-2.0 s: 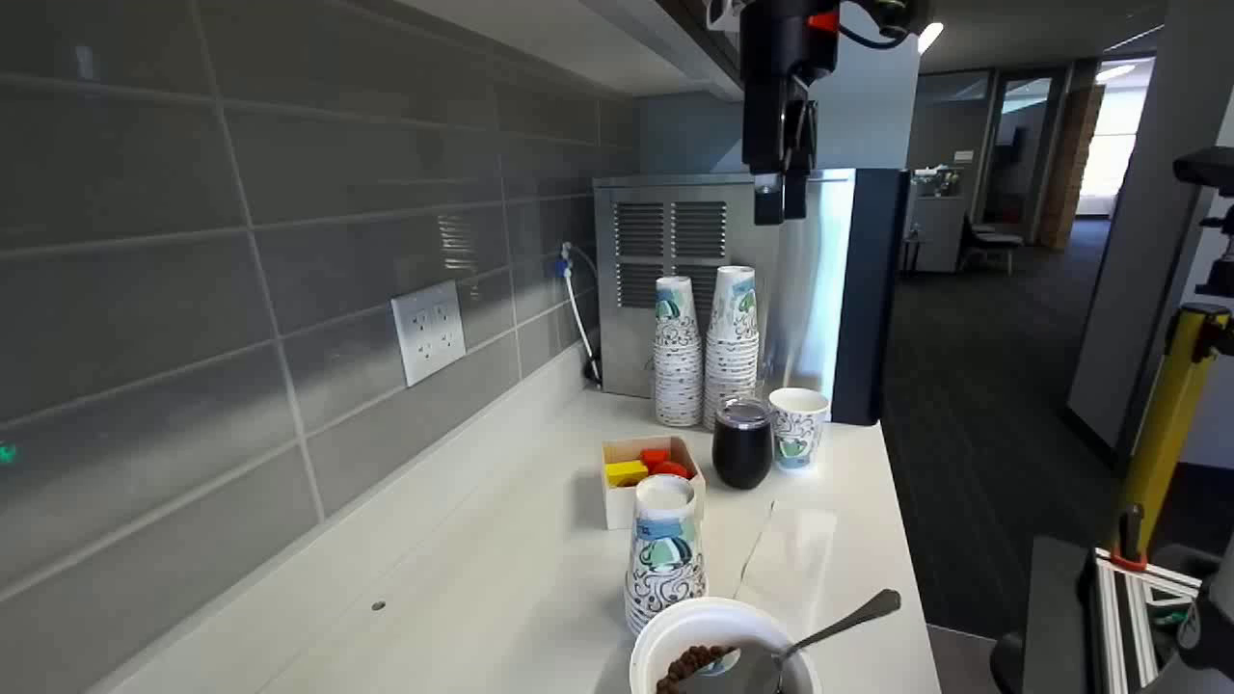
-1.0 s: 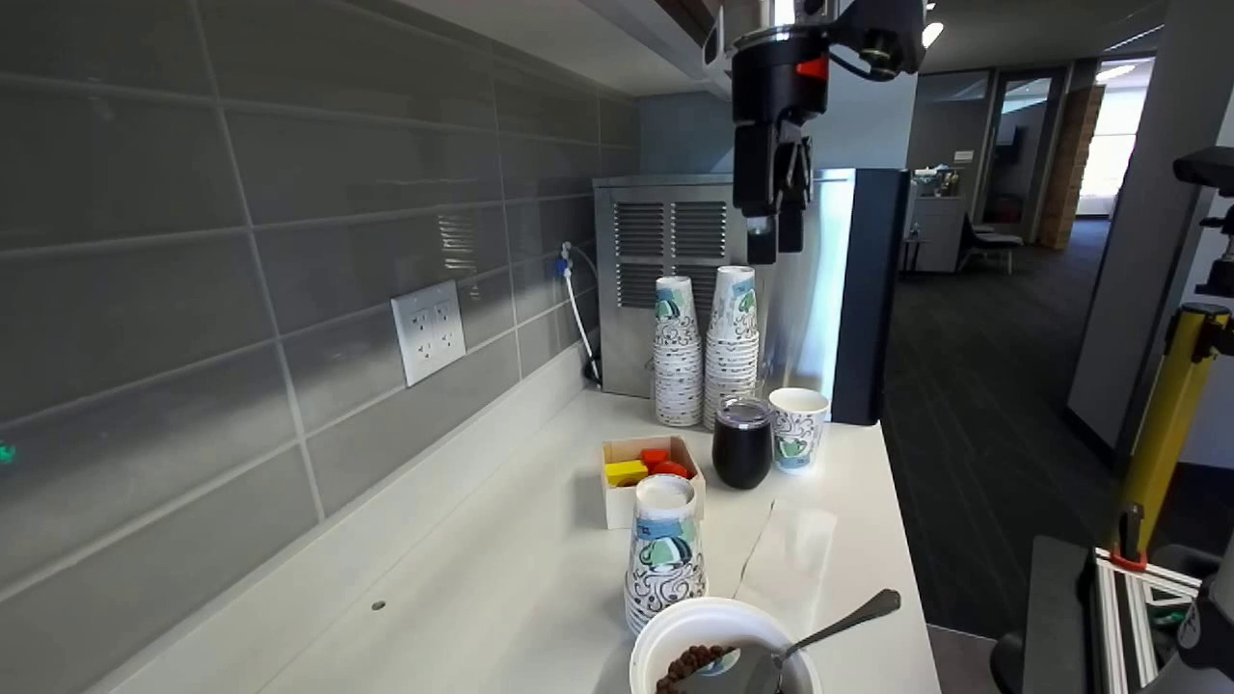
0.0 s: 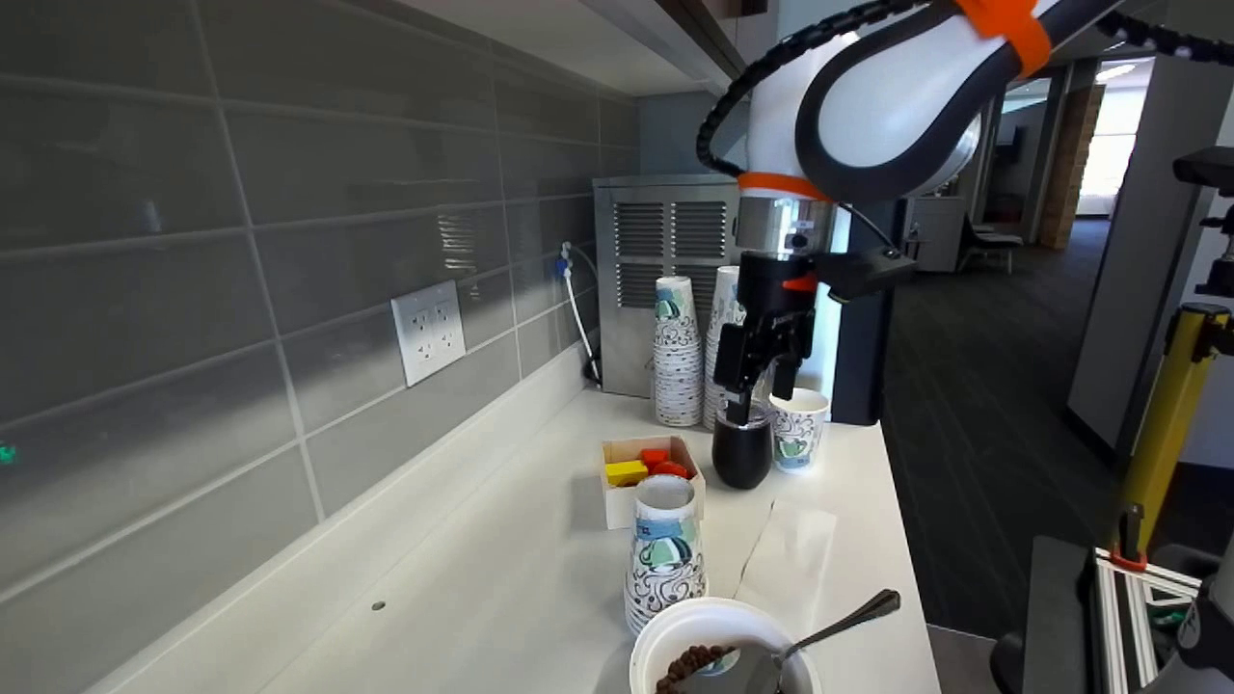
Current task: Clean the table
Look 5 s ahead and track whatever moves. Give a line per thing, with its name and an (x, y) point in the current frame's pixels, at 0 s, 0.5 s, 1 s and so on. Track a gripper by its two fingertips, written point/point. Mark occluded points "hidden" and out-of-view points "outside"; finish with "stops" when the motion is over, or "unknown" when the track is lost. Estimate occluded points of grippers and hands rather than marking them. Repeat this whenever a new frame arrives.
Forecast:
white paper napkin: (787, 563) (787, 563) (787, 563) (787, 563) (785, 566) (775, 566) (759, 561) (742, 555) (737, 573) (767, 565) (735, 544)
gripper: (780, 399)/(740, 423) (764, 450)/(727, 479) (768, 500)/(733, 536) (779, 536)/(747, 575) (785, 560)/(761, 590) (770, 569)/(765, 575) (765, 567)/(764, 568) (742, 559)/(741, 560) (729, 582)/(728, 582) (755, 566)/(754, 567) (721, 542)/(720, 543)

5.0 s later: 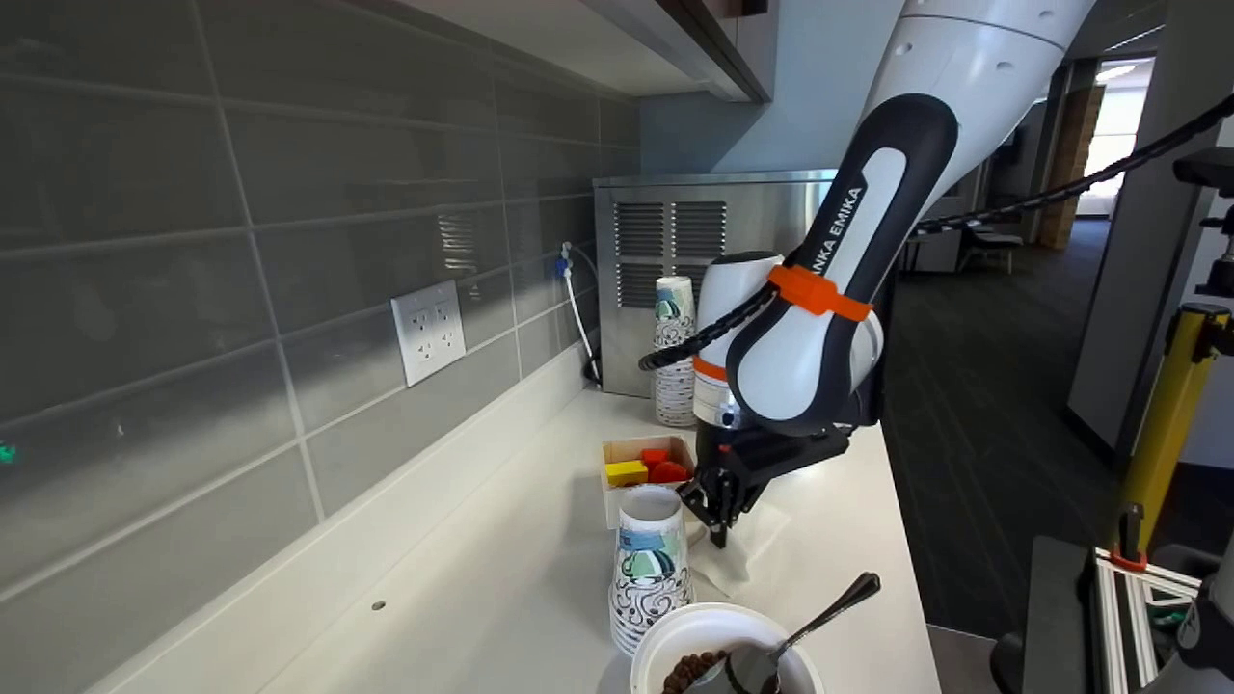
white paper napkin: (735, 544) (741, 546) (748, 547) (783, 551) (776, 579) (778, 599) (796, 574) (791, 534) (802, 539) (787, 578) (808, 612)
gripper: (721, 542)/(720, 543) (676, 559)/(675, 559) (730, 549)/(730, 549) (774, 552)/(773, 553) (747, 581)/(746, 581) (761, 612)/(760, 613) (780, 571)/(780, 572) (767, 527)/(766, 527) (793, 534)/(791, 534) (768, 577)/(767, 578) (792, 626)/(792, 627)

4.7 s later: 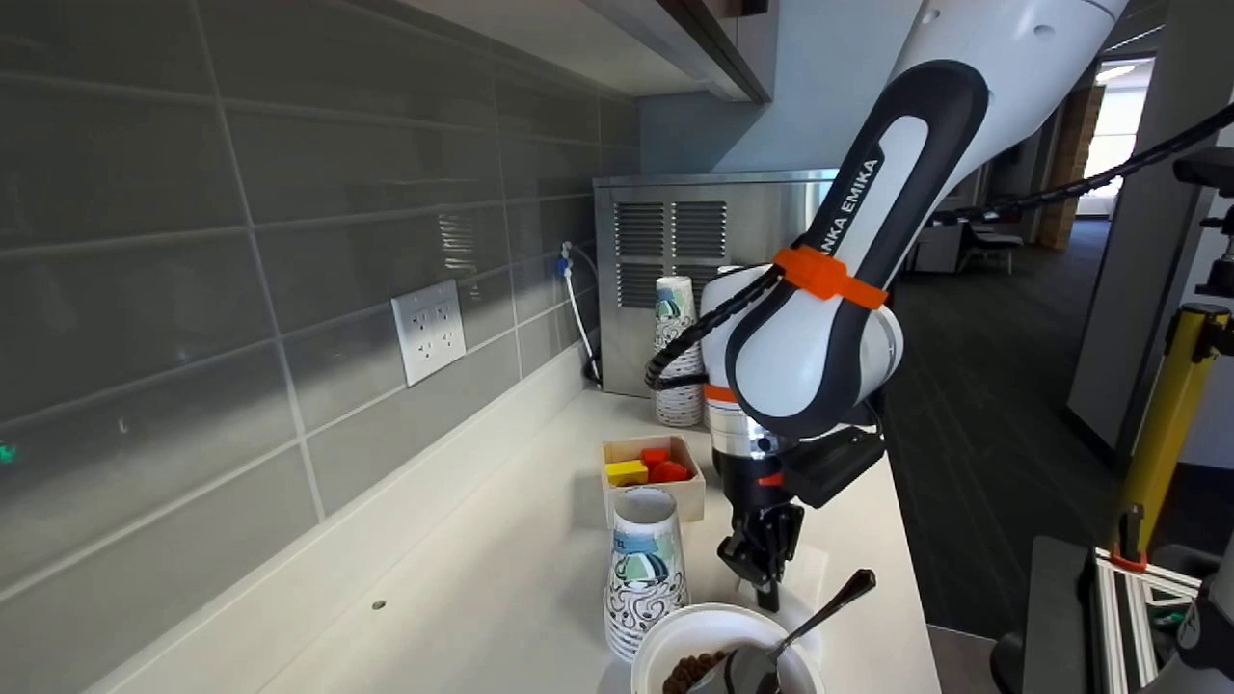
white paper napkin: (787, 603) (826, 620) (820, 600) (810, 577) (806, 562) (835, 558) (854, 530) (816, 538) (815, 572) (809, 585) (802, 597)
gripper: (771, 604)/(771, 605) (815, 624)/(815, 624) (841, 576)/(840, 577) (820, 533)/(819, 533) (786, 552)/(785, 553) (835, 560)/(834, 560) (841, 524)/(839, 524) (791, 531)/(790, 531) (803, 565)/(802, 565) (782, 531)/(781, 531) (744, 563)/(742, 563)

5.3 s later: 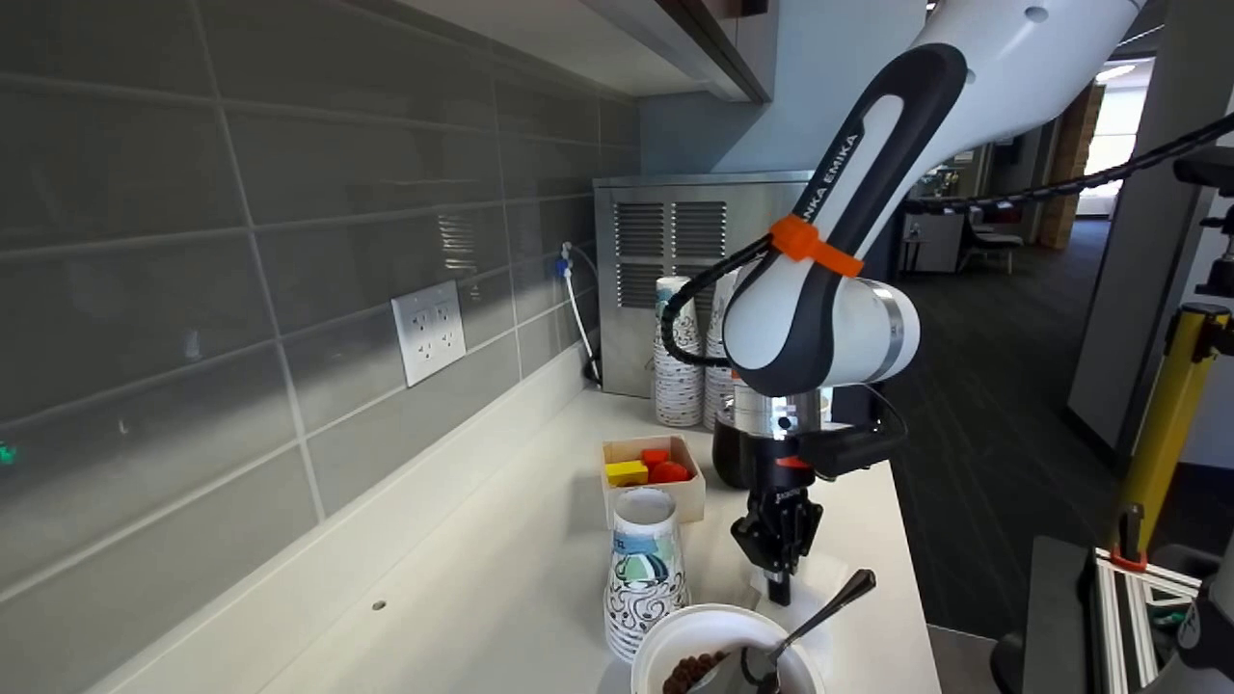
white paper napkin: (798, 605) (784, 569) (759, 566) (744, 580) (748, 564) (737, 550) (726, 537) (739, 538) (766, 549) (785, 570) (796, 579)
gripper: (783, 600)/(782, 600) (786, 565)/(785, 566) (728, 536)/(727, 536) (732, 579)/(731, 580) (738, 544)/(737, 544) (683, 552)/(682, 553) (681, 558)/(680, 559) (722, 541)/(721, 541) (750, 551)/(750, 551) (768, 575)/(767, 576) (783, 577)/(756, 592)

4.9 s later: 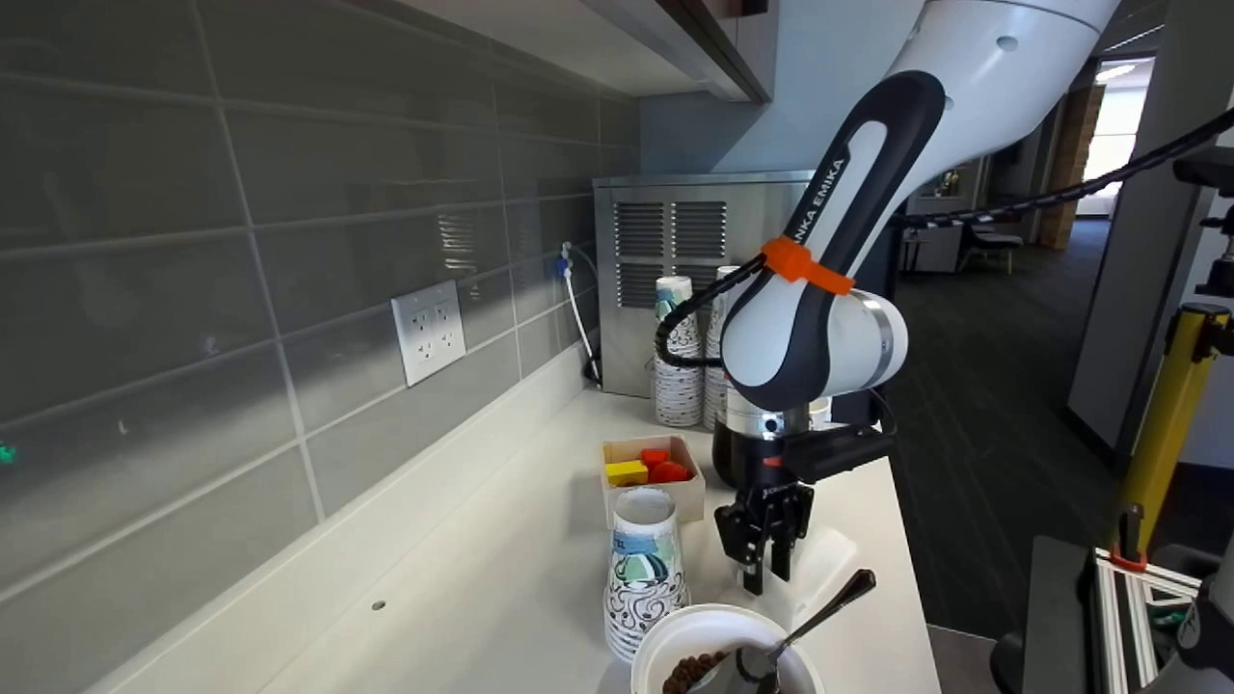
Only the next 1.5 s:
gripper: (779, 577)/(756, 590) (803, 572)/(758, 605) (773, 510)/(729, 550) (791, 455)/(744, 494)

